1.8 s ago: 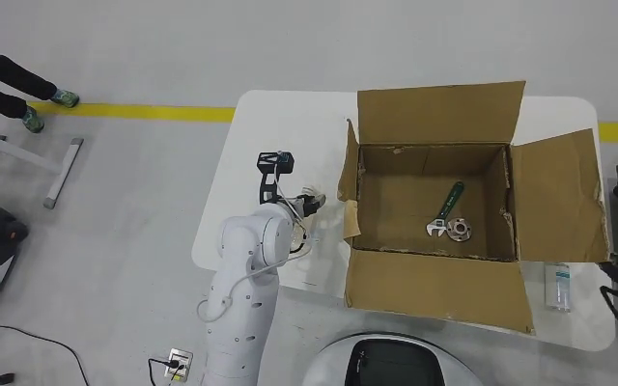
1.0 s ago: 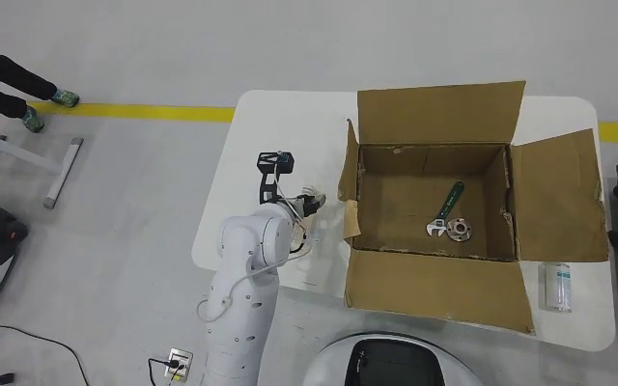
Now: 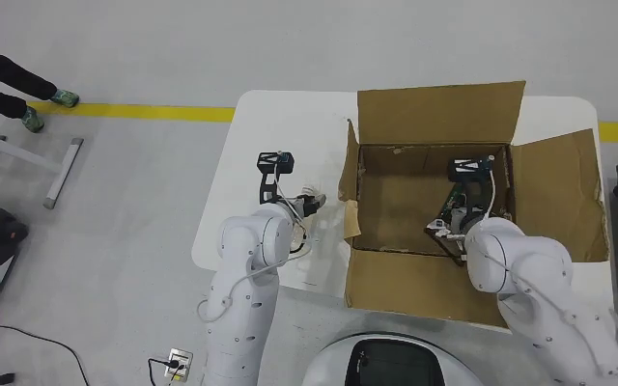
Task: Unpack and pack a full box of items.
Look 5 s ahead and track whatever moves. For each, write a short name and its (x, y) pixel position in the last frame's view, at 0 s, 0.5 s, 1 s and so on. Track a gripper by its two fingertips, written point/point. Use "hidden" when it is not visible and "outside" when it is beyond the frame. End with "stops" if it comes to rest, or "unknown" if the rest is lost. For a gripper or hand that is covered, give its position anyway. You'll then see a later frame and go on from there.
green-handled adjustable wrench: (445, 210) (445, 210) (445, 210) (445, 210) hidden (418, 208) stops
robot's right gripper: (453, 205)/(454, 205) (448, 205)/(449, 205) (441, 204)/(464, 205) (431, 207)/(461, 208) (440, 208)/(443, 208) (442, 205)/(442, 205) (436, 200)/(436, 200) (437, 200)/(438, 200) (437, 200)/(438, 200) (416, 206)/(427, 205) (410, 203)/(438, 204)

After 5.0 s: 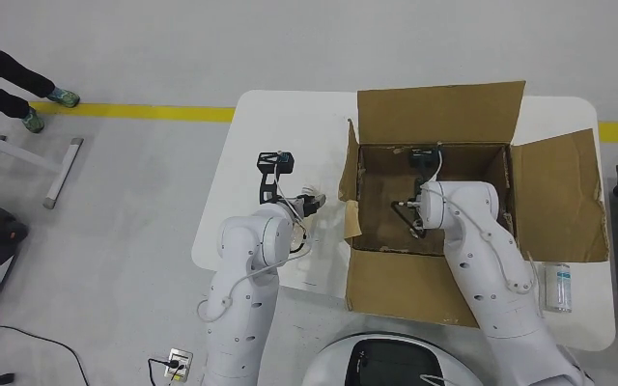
green-handled adjustable wrench: (418, 208) (418, 207) (419, 207) (420, 207) hidden (441, 185) (464, 176) (482, 169) hidden hidden hidden
robot's right gripper: (410, 203)/(438, 204) (406, 204)/(435, 204) (410, 208)/(436, 208) (420, 209)/(425, 209) (420, 210)/(421, 210) (440, 188)/(442, 188) (462, 182)/(464, 182) (491, 169)/(492, 169) outside outside (601, 270)/(603, 271)

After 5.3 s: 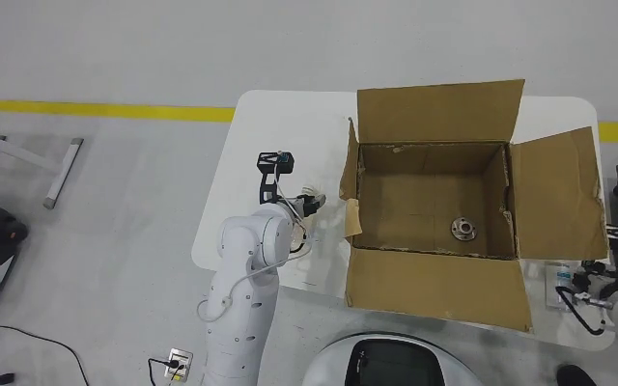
green-handled adjustable wrench: (582, 264) (571, 265) (569, 265) hidden hidden hidden (569, 265) stops
small clear spray bottle: (557, 278) (542, 275) (535, 274) hidden hidden hidden (534, 274) stops
robot's right gripper: (584, 271)/(587, 272) (598, 244)/outside outside (480, 164)/(481, 164) (474, 207)/(474, 207) (464, 214)/(465, 214) (447, 219)/(471, 210) (447, 224)/(473, 214) (449, 229)/(477, 220) (450, 225)/(463, 221) (422, 212)/(433, 208)

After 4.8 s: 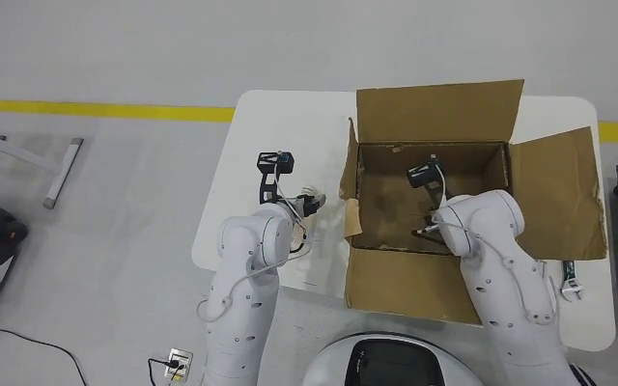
round metal flange: hidden hidden (543, 181) (616, 185) hidden hidden hidden hidden hidden hidden hidden
robot's right gripper: (435, 215)/(446, 211) (426, 198)/(437, 196) (518, 173)/(531, 174) outside outside (573, 206)/(587, 210) (556, 209)/(569, 213) (552, 194)/(611, 220) (583, 199)/(607, 213) outside outside

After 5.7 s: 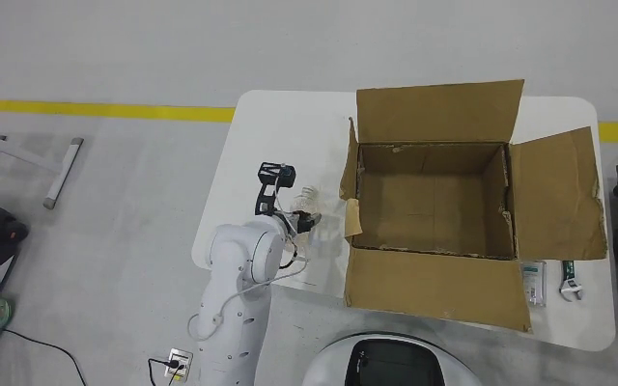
open cardboard box: (447, 201) (447, 201) (447, 201) (447, 201) (447, 201) (423, 201) (401, 201) (397, 202) stops
clear plastic water bottle: (302, 221) (301, 221) (298, 219) (287, 210) (268, 192) (259, 177) (285, 166) (316, 169) (330, 174) (340, 178) (351, 184)
robot's left gripper: (265, 208)/(322, 218) (264, 222)/(316, 236) (267, 222)/(310, 235) (273, 221)/(297, 228) (250, 203)/(278, 206) (247, 195)/(277, 199) (264, 179)/(296, 188) (305, 187)/(337, 203) (279, 173)/(309, 180) (287, 175)/(317, 183) (335, 201)/(365, 214)
robot's right gripper: outside outside outside outside (603, 160)/outside (553, 180)/(557, 184) (518, 191)/(519, 191) (519, 189)/(519, 189) (517, 192)/(518, 192) (521, 186)/(531, 189) (600, 167)/outside

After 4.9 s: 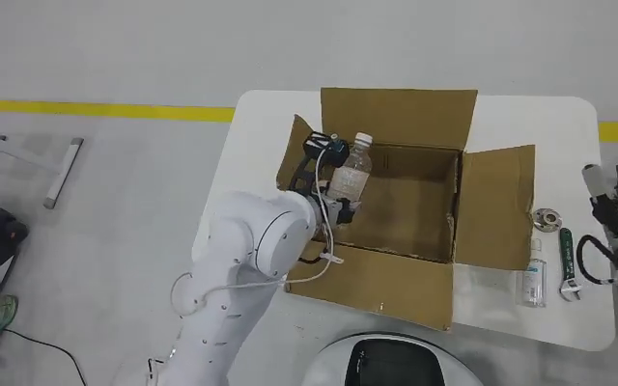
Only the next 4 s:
clear plastic water bottle: (349, 181) (359, 194) (361, 195) (356, 192) (352, 198) (354, 204) stops
robot's left gripper: (327, 194)/(358, 206) (342, 214)/(372, 224) (356, 218)/(386, 226) (341, 209)/(369, 208) (327, 206)/(378, 204) (323, 183)/(387, 202) (308, 169)/(376, 190) (289, 155)/(358, 169) (245, 140)/(315, 142)
robot's right gripper: (583, 168)/outside (614, 172)/outside (606, 172)/outside (608, 175)/outside (594, 181)/outside (550, 229)/outside (542, 242)/outside (510, 259)/(588, 264) (514, 264)/(552, 266)

